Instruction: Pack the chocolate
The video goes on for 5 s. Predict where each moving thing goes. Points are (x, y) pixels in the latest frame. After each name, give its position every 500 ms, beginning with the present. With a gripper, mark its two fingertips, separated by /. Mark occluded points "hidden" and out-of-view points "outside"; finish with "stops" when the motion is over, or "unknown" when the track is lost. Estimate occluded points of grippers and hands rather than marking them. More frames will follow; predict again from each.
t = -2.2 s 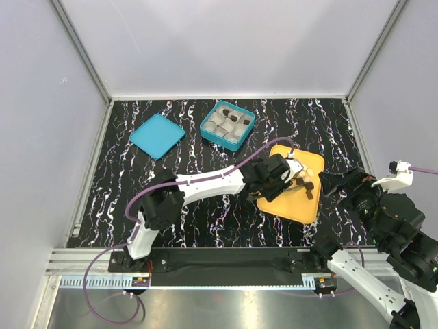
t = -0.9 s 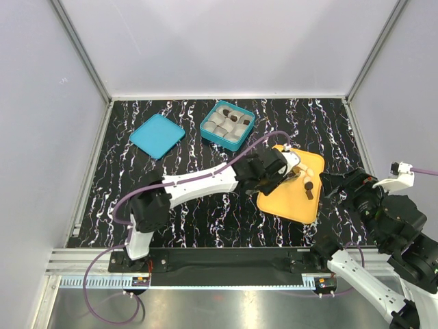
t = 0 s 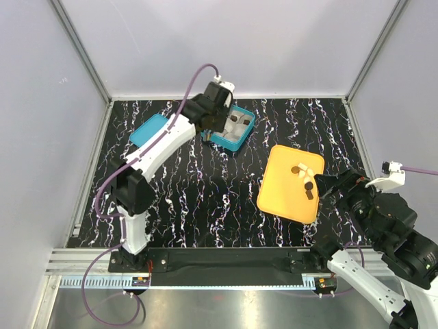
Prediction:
metal tongs: (216, 125) (214, 122) (214, 122) (214, 123) (214, 123) (225, 133) (270, 173) (289, 197) (290, 203) (287, 201) (287, 201)
robot's left gripper: (214, 125)/(221, 127) (207, 125)/(213, 126) (207, 124)/(213, 126) (206, 125)/(213, 127) (204, 125)/(213, 127) (215, 126)/(224, 129) (266, 166)/(275, 173) (281, 201)/(290, 209) (282, 200)/(291, 208) (276, 199)/(285, 206) (277, 200)/(286, 207)
robot's right gripper: (317, 175)/(339, 183) (315, 173)/(337, 181) (315, 172)/(337, 180) (315, 172)/(337, 180) (315, 172)/(337, 180) (316, 171)/(338, 179) (325, 171)/(347, 179) (331, 170)/(353, 180) stops

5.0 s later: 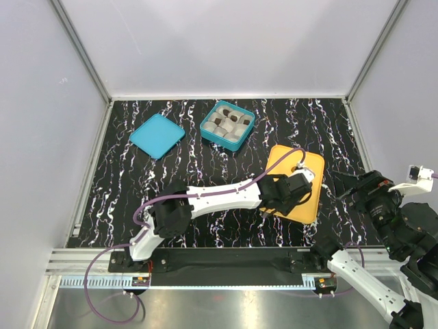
metal tongs: (287, 201) (286, 202) (283, 199) (271, 185) (228, 133) (222, 131) (219, 131) (219, 132) (220, 132) (241, 141) (267, 158)
robot's left gripper: (278, 200)/(286, 207) (276, 202)/(282, 207) (275, 199)/(281, 204) (267, 186)/(273, 191) (221, 133)/(228, 135) (213, 130)/(220, 132) (214, 132)/(220, 134) (214, 137)/(221, 139) (213, 136)/(222, 138) (220, 129)/(229, 132) (259, 156)/(268, 162)
robot's right gripper: (334, 171)/(354, 181) (334, 171)/(355, 181) (334, 172)/(355, 181) (334, 172)/(355, 182) (328, 174)/(349, 183) (321, 172)/(343, 180) (319, 171)/(342, 179) (319, 171)/(342, 178) (319, 170)/(342, 178) (320, 171)/(343, 179) (323, 172)/(345, 180)

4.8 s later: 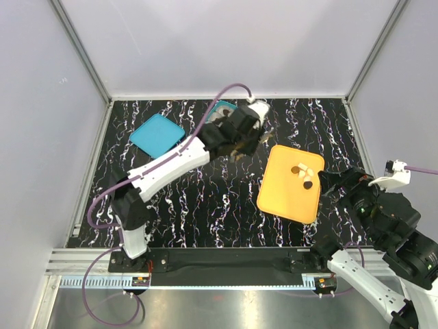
metal tongs: (253, 145) (272, 167) (277, 178) (276, 182) (276, 183) (277, 184) (275, 182) (272, 178) (267, 173) (255, 155) (238, 135)
robot's left gripper: (246, 141)/(255, 146) (266, 170)/(275, 177) (268, 176)/(276, 184) (267, 178)/(275, 185) (267, 179)/(274, 187) (268, 181)/(275, 189) (268, 181)/(274, 187) (268, 177)/(273, 182) (262, 176)/(267, 181) (253, 159)/(259, 164) (226, 131)/(233, 134)

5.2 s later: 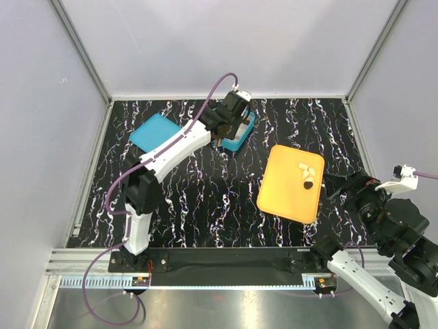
metal tongs: (230, 128) (232, 132) (233, 133) (245, 138) (287, 179) (288, 193) (290, 196) (291, 199) (288, 201) (285, 193) (275, 181)
robot's left gripper: (223, 129)/(230, 132) (224, 134)/(230, 137) (224, 136)/(232, 140) (235, 137)/(243, 141) (278, 176)/(287, 184) (278, 189)/(287, 197) (280, 192)/(289, 202) (281, 196)/(289, 205) (281, 198)/(287, 205) (279, 193)/(284, 199) (272, 187)/(278, 193)

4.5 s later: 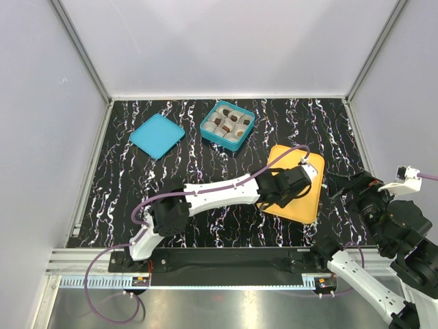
metal tongs: (285, 193) (274, 180) (241, 145) (220, 133) (214, 130) (214, 131) (224, 131) (274, 161) (280, 176) (281, 181) (282, 181)
robot's left gripper: (279, 192)/(284, 198) (271, 186)/(276, 191) (238, 145)/(245, 149) (204, 129)/(211, 132) (201, 134)/(208, 137) (201, 134)/(209, 138) (212, 128)/(222, 132) (264, 156)/(274, 165) (270, 169)/(278, 179) (270, 176)/(276, 186) (274, 175)/(280, 184)
robot's right gripper: (328, 173)/(350, 182) (328, 173)/(350, 183) (329, 173)/(350, 183) (329, 174)/(351, 183) (330, 174)/(352, 183) (330, 174)/(352, 183) (329, 174)/(352, 183) (331, 175)/(353, 184) (335, 176)/(357, 185) stops

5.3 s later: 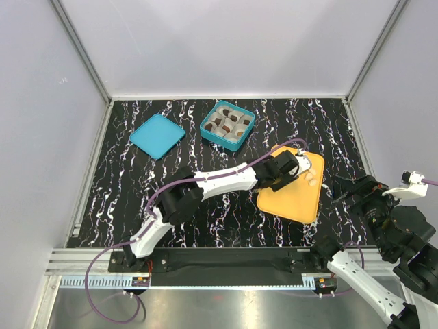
metal tongs: (281, 180) (281, 182) (273, 175) (253, 153) (217, 134) (217, 136) (218, 136) (218, 136) (258, 156) (288, 180) (292, 191)
robot's left gripper: (275, 176)/(279, 183) (274, 179)/(278, 186) (268, 171)/(273, 178) (242, 148)/(249, 154) (208, 133)/(216, 137) (208, 138)/(215, 142) (208, 140)/(216, 144) (209, 137)/(218, 141) (247, 140)/(256, 148) (276, 176)/(284, 185) (281, 186)/(288, 196)

